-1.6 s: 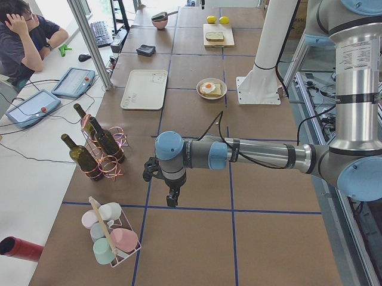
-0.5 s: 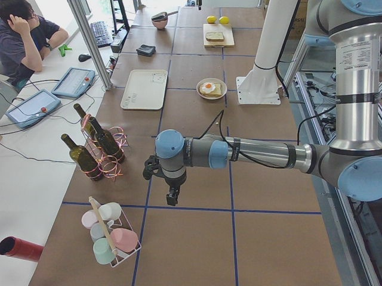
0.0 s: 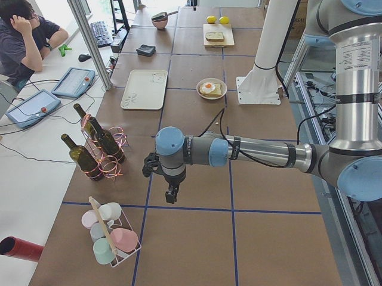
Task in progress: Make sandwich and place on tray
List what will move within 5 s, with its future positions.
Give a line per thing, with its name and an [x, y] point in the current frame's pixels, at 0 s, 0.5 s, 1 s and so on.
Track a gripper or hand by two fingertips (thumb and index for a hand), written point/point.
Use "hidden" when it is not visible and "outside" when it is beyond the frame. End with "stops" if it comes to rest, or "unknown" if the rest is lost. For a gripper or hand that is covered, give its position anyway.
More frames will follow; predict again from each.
hand on the left: [27, 21]/[17, 16] [26, 22]/[23, 15] [25, 23]/[27, 14] [24, 23]/[26, 13] [23, 24]/[25, 12] [22, 24]/[25, 12] [19, 23]/[23, 12] [16, 23]/[20, 14] [24, 24]/[27, 16] [31, 24]/[31, 16] [29, 28]/[30, 23]
robot's right gripper: [195, 13]/[193, 8] [197, 19]/[195, 15] [204, 29]/[202, 26] [207, 34]/[206, 31] [209, 36]/[208, 33] [210, 36]/[209, 33] [211, 36]/[210, 34] [210, 36]/[210, 35] [211, 35]/[211, 35] [213, 32]/[213, 32] [210, 28]/[209, 29]

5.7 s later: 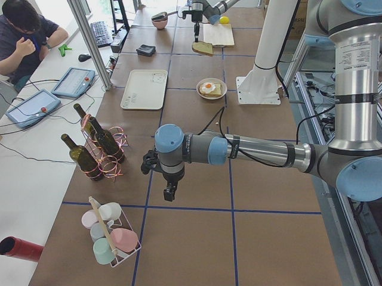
plain bread slice: [202, 48] [207, 64] [212, 80] [213, 84] stops
hand on the left: [23, 39]/[29, 41] [22, 59]/[26, 62] [21, 80]/[24, 84] [17, 83]/[20, 88] [14, 83]/[17, 88] [11, 83]/[14, 88] outside outside outside outside outside
hand on the right: [40, 57]/[42, 61] outside outside outside outside outside outside [17, 85]/[20, 90] [23, 79]/[26, 83] [26, 75]/[29, 79] [24, 76]/[28, 80]
robot's left gripper: [172, 198]/[179, 178] [173, 199]/[180, 179] [173, 200]/[180, 180] [173, 201]/[180, 181] [174, 201]/[180, 181] [174, 202]/[180, 181] [170, 197]/[178, 177] [156, 180]/[167, 163] [134, 147]/[148, 133] [149, 117]/[163, 104] [173, 105]/[181, 91]
robot's right gripper: [198, 46]/[198, 46] [202, 66]/[202, 66] [210, 77]/[209, 77] [210, 81]/[209, 81] [209, 82]/[208, 81] [203, 78]/[202, 76] [187, 61]/[187, 57] [184, 42]/[181, 36] [192, 18]/[189, 13] [205, 8]/[203, 2] [206, 8]/[205, 2]

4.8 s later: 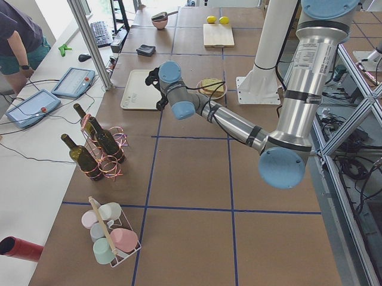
plain bread slice: [212, 85] [212, 85] hidden hidden [212, 85] [212, 85] [212, 85] [209, 84] [197, 81] [184, 77] [169, 78]
round white plate: [211, 89] [211, 89] [211, 89] [211, 89] [211, 89] [211, 89] [211, 89] [209, 88] [196, 84] [184, 80] [169, 82]
bread slice with fried egg: [211, 89] hidden hidden hidden [211, 89] [211, 89] [211, 89] [208, 88] [196, 84] [183, 81] [168, 83]
hand on the left: outside outside outside outside outside outside outside [13, 81]/[13, 85] [20, 79]/[21, 82] [26, 76]/[28, 79] [37, 64]/[40, 67]
hand on the right: [24, 76]/[28, 79] [24, 76]/[28, 80] outside outside [19, 70]/[19, 75] [23, 67]/[24, 72] [26, 64]/[29, 68] [30, 61]/[34, 65] [33, 59]/[37, 64] [37, 58]/[40, 62] [46, 53]/[50, 57]
robot's left gripper: [164, 107]/[175, 95] [180, 105]/[185, 92] [194, 104]/[195, 95] [202, 102]/[202, 95] [204, 103]/[205, 97] [206, 101]/[207, 97] [209, 100]/[210, 97] [210, 98]/[210, 98] [202, 94]/[202, 93] [184, 90]/[184, 89] [170, 87]/[170, 86]

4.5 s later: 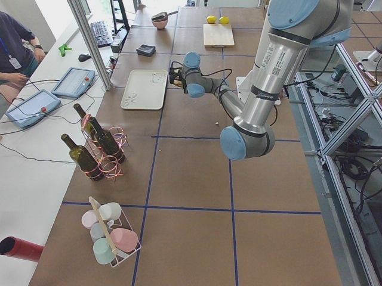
plain bread slice: [184, 77] [169, 78] [155, 79] [144, 79] stops
round white plate: [184, 80] [169, 82] [155, 83] [144, 85] stops
bread slice with fried egg: [184, 81] [169, 83] [154, 85] [143, 86] stops
green plastic tool: [64, 49] [65, 50] [65, 50] [67, 50] [70, 49] [73, 48] [71, 46] [69, 44] stops
hand on the left: [26, 76]/[28, 80] [36, 64]/[39, 68] [47, 52]/[51, 56] [57, 44]/[61, 48] [64, 47]/[69, 50] [70, 49]/[75, 51] [68, 48]/[73, 50] [66, 47]/[71, 48] stops
hand on the right: [36, 58]/[39, 63] [46, 53]/[49, 58] [56, 49]/[59, 52] [64, 46]/[67, 49] [67, 45]/[72, 47] [69, 44]/[75, 46] [68, 42]/[73, 46] [67, 41]/[72, 45] stops
robot's left gripper: [185, 90]/[185, 89] [171, 87]/[171, 87] [155, 88]/[155, 87] [148, 92]/[148, 91] [149, 91]/[148, 82] [160, 99]/[161, 86] [154, 132]/[162, 119] [157, 184]/[169, 168] [178, 214]/[186, 193] [182, 215]/[189, 194] [182, 215]/[189, 194]

